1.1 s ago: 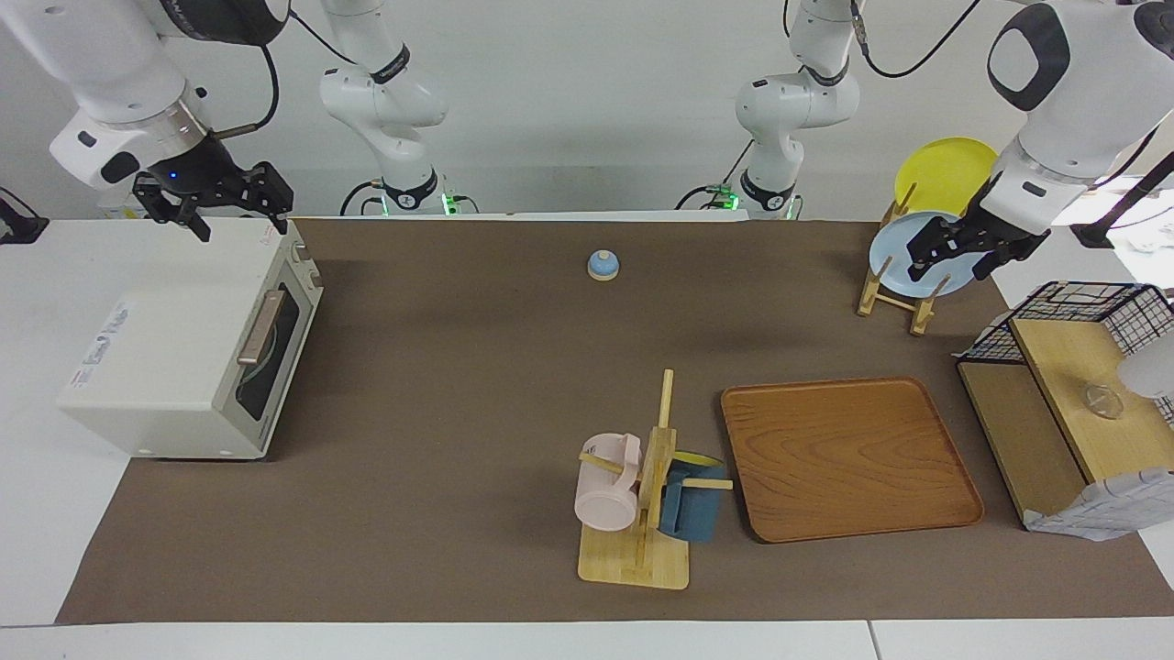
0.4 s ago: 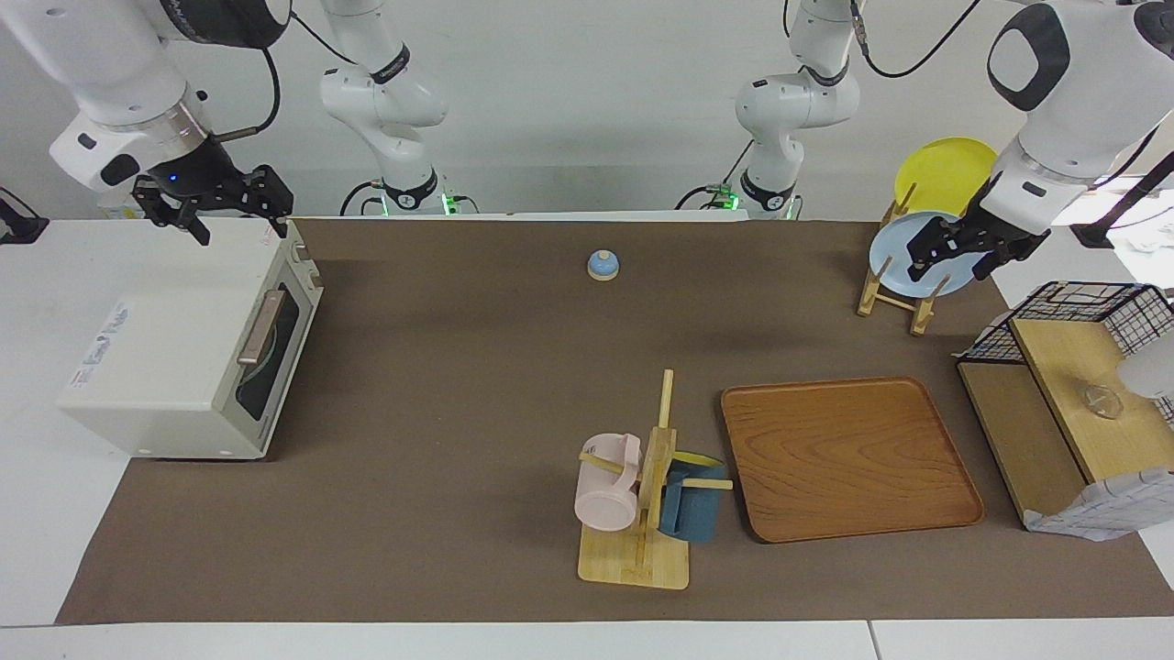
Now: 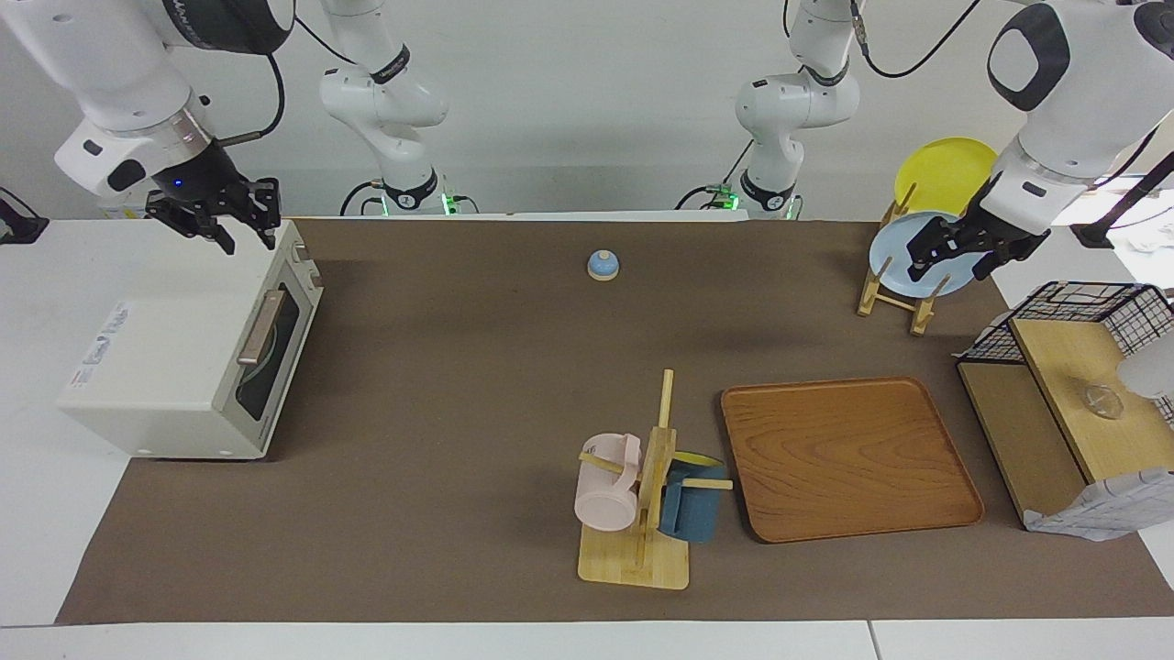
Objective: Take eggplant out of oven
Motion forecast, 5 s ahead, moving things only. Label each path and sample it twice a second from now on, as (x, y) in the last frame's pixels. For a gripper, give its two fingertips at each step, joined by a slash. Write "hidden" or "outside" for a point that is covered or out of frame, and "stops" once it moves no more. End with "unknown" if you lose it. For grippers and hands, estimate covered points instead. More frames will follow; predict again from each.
toaster oven door: (272, 352) (272, 352) (272, 352) (293, 358) (326, 372) (334, 379) stops
green plate: hidden hidden hidden (253, 352) (260, 353) (269, 355) (276, 357) (277, 358) (288, 365) (401, 355) (579, 335)
dark purple eggplant: hidden hidden hidden hidden hidden (265, 360) (269, 361) (270, 361) (279, 365) (389, 352) (570, 333)
robot's right gripper: (230, 249)/(271, 245) (253, 306)/(253, 306) (266, 319)/(267, 319) (308, 332)/(309, 332) (374, 384)/(375, 384) (411, 392)/(422, 391) (337, 348)/(370, 349) (311, 355)/(341, 354) (313, 356)/(322, 355) (442, 343)/(444, 343) (649, 340)/(652, 341)

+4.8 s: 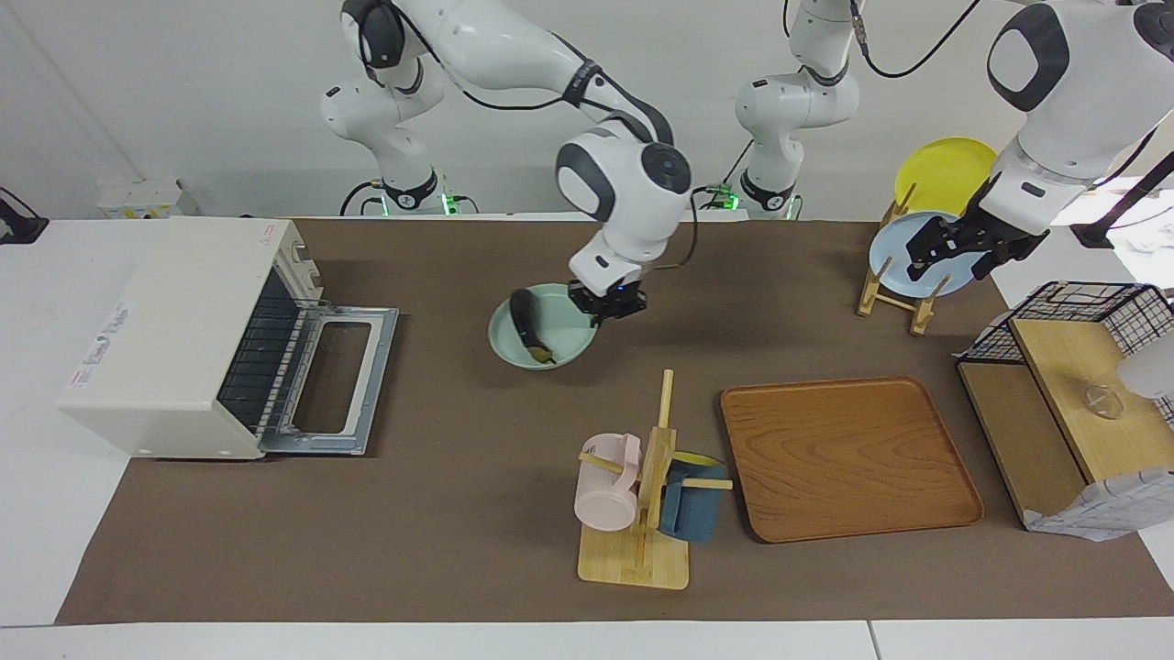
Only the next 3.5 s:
toaster oven door: (334, 379) (334, 379) (334, 379) (334, 379) (316, 368) (286, 356) (272, 352) (272, 352)
green plate: (541, 328) (611, 341) stops
dark purple eggplant: (528, 325) (604, 339) (604, 339) (604, 339) (633, 351) (753, 405) (850, 451) (849, 451)
robot's left gripper: (917, 274)/(979, 270) (917, 276)/(976, 268) (704, 342)/(753, 333) (604, 352)/(649, 348) (603, 348)/(623, 346) (789, 419)/(804, 417) (842, 443)/(889, 441) (921, 270)/(987, 263)
robot's right gripper: (598, 327)/(600, 327) (644, 353)/(661, 358) (484, 378)/(484, 378) (391, 378)/(391, 378) (377, 365)/(378, 365) (270, 320)/(271, 320) (218, 249)/(269, 246) (194, 215)/(265, 214)

